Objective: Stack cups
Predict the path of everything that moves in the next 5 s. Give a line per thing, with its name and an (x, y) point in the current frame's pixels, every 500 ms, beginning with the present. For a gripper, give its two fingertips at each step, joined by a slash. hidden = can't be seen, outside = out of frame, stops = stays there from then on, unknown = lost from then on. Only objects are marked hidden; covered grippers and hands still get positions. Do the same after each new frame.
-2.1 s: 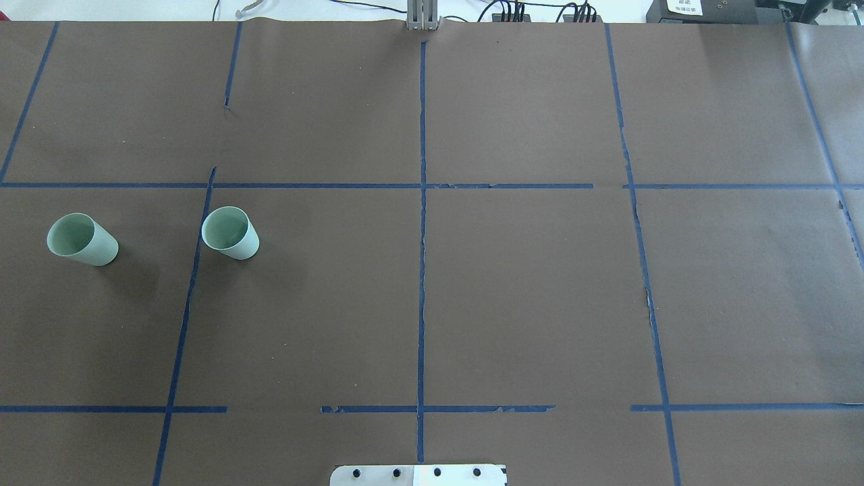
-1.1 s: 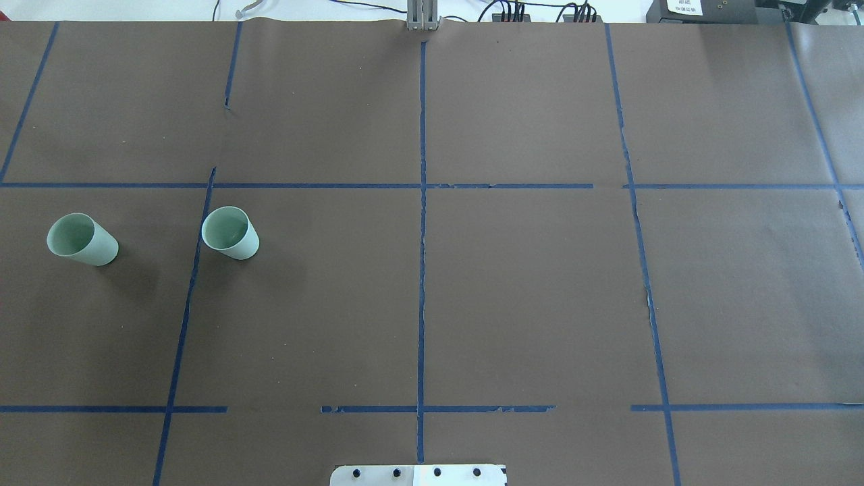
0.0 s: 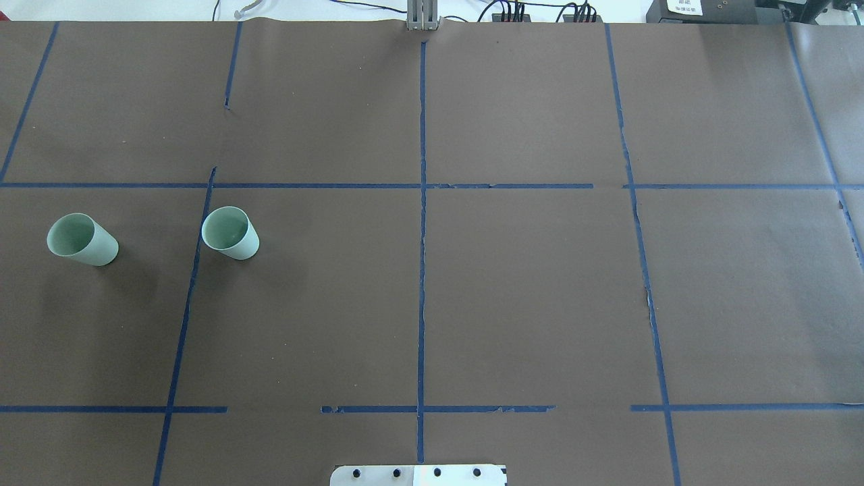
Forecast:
pale green cup: (82, 239) (82, 239) (82, 239) (82, 239) (81, 239) (106, 220) (155, 184) (188, 183) (211, 201) stops
robot's left gripper: outside outside/(20, 193) (2, 218)/(55, 219) (15, 230)/(65, 232) (35, 239)/(65, 240) (65, 240)/(67, 240) (114, 198)/(116, 198) (195, 201)/(197, 200) (189, 214)/(191, 213) stops

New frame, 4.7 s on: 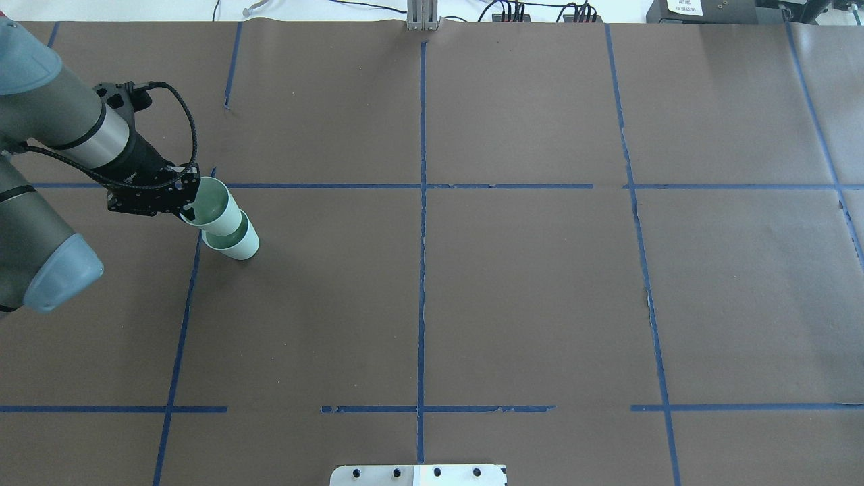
pale green cup: (211, 207) (211, 208) (227, 228) stops
robot's left gripper: (188, 218)/(190, 217) (188, 219)/(189, 218) (183, 221)/(197, 217) (155, 220)/(209, 205) (31, 181)/(88, 182) outside outside outside outside outside outside

